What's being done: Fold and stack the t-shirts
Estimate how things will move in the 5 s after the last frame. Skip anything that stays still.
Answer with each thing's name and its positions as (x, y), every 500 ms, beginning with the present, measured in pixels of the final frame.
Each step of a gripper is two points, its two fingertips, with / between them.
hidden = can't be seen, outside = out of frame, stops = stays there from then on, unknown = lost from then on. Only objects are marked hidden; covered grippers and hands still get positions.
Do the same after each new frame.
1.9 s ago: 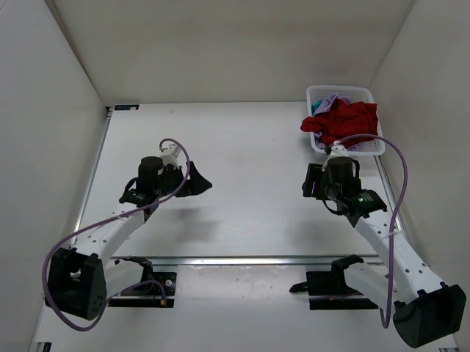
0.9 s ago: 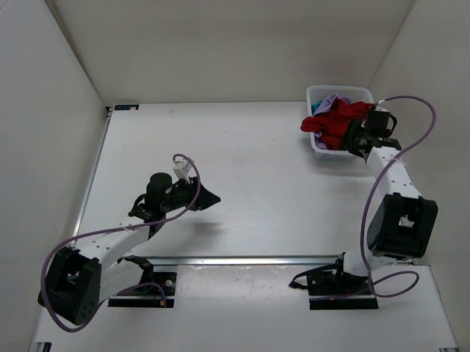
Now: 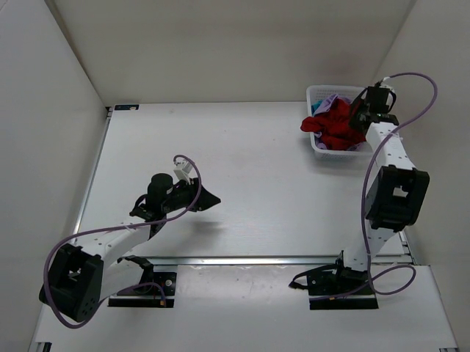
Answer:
red t-shirt: (344, 125) (302, 101) (258, 176) (268, 196) (272, 198) (270, 197) (246, 182) (228, 168) stops
robot's left gripper: (216, 199)/(220, 200) (211, 193)/(215, 193) (193, 185)/(197, 184) (188, 205)/(197, 203) (201, 216)/(212, 215) (212, 195)/(212, 195) (183, 166)/(183, 166) (174, 164)/(177, 161) (163, 170)/(165, 167) (162, 168)/(164, 165) (158, 168)/(160, 166)
robot's right gripper: (354, 124)/(356, 125) (323, 15)/(326, 14) (308, 45)/(309, 43) (312, 112)/(315, 114) (283, 149)/(285, 150) (289, 206)/(302, 206) (272, 184)/(283, 185) (243, 184)/(245, 183) (209, 194)/(214, 191) (199, 200)/(206, 196) (201, 204)/(208, 198)

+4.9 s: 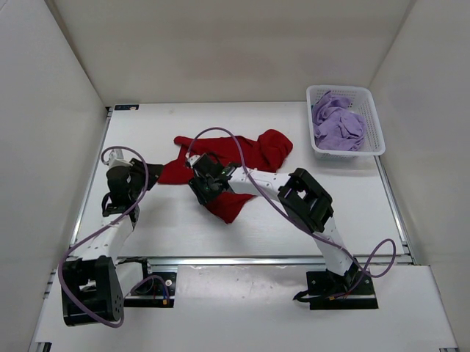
red t-shirt: (229, 167) (229, 167) (230, 167) (228, 163) (231, 165) (232, 164) (232, 164) (233, 160) (229, 156) (246, 129) (246, 101)
robot's left gripper: (159, 168)/(162, 166) (157, 169)/(160, 166) (159, 172)/(162, 170) (153, 169)/(155, 166) (153, 166)/(158, 161) (152, 167)/(157, 163) (156, 168)/(156, 168) (158, 162)/(158, 162) (145, 110)/(145, 110) (117, 76)/(117, 76) (154, 93)/(154, 93)
robot's right gripper: (200, 203)/(208, 198) (203, 203)/(207, 200) (209, 203)/(210, 202) (258, 182)/(260, 182) (267, 196)/(268, 196) (268, 193)/(270, 192) (269, 190)/(270, 190) (276, 183)/(278, 183) (294, 122)/(296, 121) (346, 43)/(349, 43) (299, 72)/(301, 73)

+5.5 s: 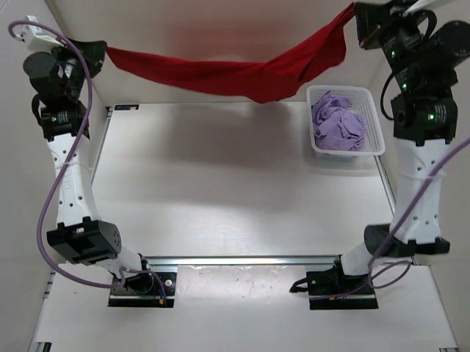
red t-shirt: (246, 71) (240, 139) (238, 161) (237, 162) (236, 162) (236, 159) (236, 157) (236, 157) (236, 157) (235, 158) (233, 159)
robot's left gripper: (105, 42)/(105, 42) (140, 151)/(140, 151) (140, 184)/(140, 184) (142, 185)/(142, 185) (148, 178)/(148, 178) (149, 163)/(149, 163) (150, 159)/(150, 159) (144, 162)/(147, 157) (144, 196)/(150, 187) (152, 187)/(152, 187) (148, 190)/(148, 190)
robot's right gripper: (354, 5)/(356, 5) (308, 173)/(310, 173) (299, 220)/(301, 220) (314, 223)/(316, 223) (310, 187)/(312, 188) (310, 159)/(311, 160) (308, 148)/(310, 148) (303, 139)/(310, 141) (289, 172)/(292, 172) (302, 206)/(309, 210) (306, 198)/(308, 199)

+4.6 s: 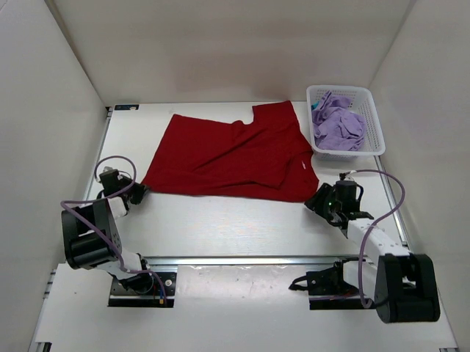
red t-shirt: (235, 158) (232, 159) (231, 171) stops
robot's left gripper: (148, 187)/(148, 187) (144, 195)/(144, 195) (141, 215)/(143, 211) (158, 193)/(160, 191) (184, 198)/(185, 198) (186, 197)/(187, 197) (186, 197)/(187, 196) (187, 195)/(187, 195) (187, 195)/(188, 195) (188, 195)/(189, 195) (191, 197)/(192, 196)
robot's right gripper: (306, 202)/(314, 208) (307, 199)/(309, 199) (307, 220)/(311, 223) (297, 203)/(298, 203) (278, 204)/(285, 206) (275, 200)/(276, 201) (261, 175)/(263, 176) (257, 174)/(262, 175) (255, 176)/(260, 176) (253, 174)/(255, 174) (249, 173)/(258, 172)

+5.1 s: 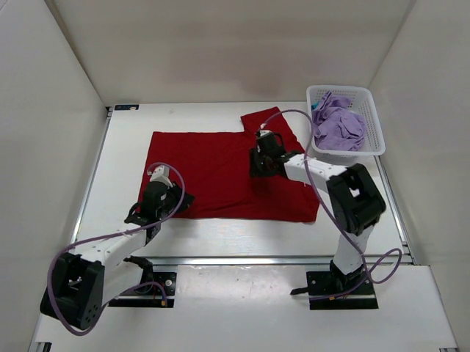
red t-shirt: (231, 172) (230, 178) (229, 184) stops
robot's left gripper: (193, 197)/(193, 197) (207, 209)/(207, 209) (202, 225)/(202, 225) (182, 153)/(182, 153) (152, 135)/(156, 132) (153, 139)/(159, 137) (154, 141)/(154, 141) stops
robot's right gripper: (251, 174)/(259, 173) (271, 207)/(273, 207) (272, 224)/(274, 224) (261, 174)/(262, 174) (255, 182)/(256, 182) (255, 182)/(257, 182) (257, 156)/(263, 157) (270, 117)/(279, 118) (275, 121)/(286, 122) (280, 123)/(290, 125) (277, 124)/(282, 125)

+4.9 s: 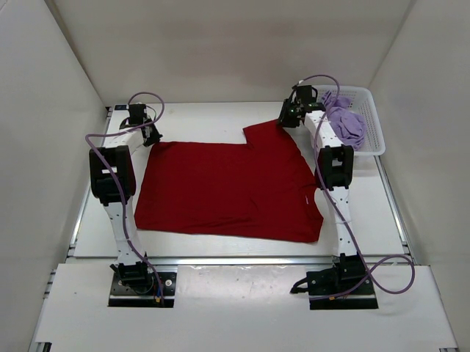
red t-shirt: (230, 186) (230, 186) (228, 188) (227, 193) (228, 200) (228, 204) stops
robot's left gripper: (158, 140)/(158, 140) (158, 142)/(158, 142) (152, 137)/(152, 137) (149, 146)/(149, 146) (144, 154)/(144, 154) (141, 166)/(141, 166) (137, 190)/(140, 184) (186, 173)/(187, 172) (204, 196)/(205, 195) stops
robot's right gripper: (277, 124)/(281, 125) (279, 119)/(280, 119) (277, 137)/(279, 137) (289, 159)/(291, 159) (302, 177)/(303, 177) (303, 205)/(305, 205) (298, 225)/(302, 227) (282, 200)/(285, 201) (267, 193)/(273, 192) (265, 201)/(267, 201) (261, 224)/(262, 224)

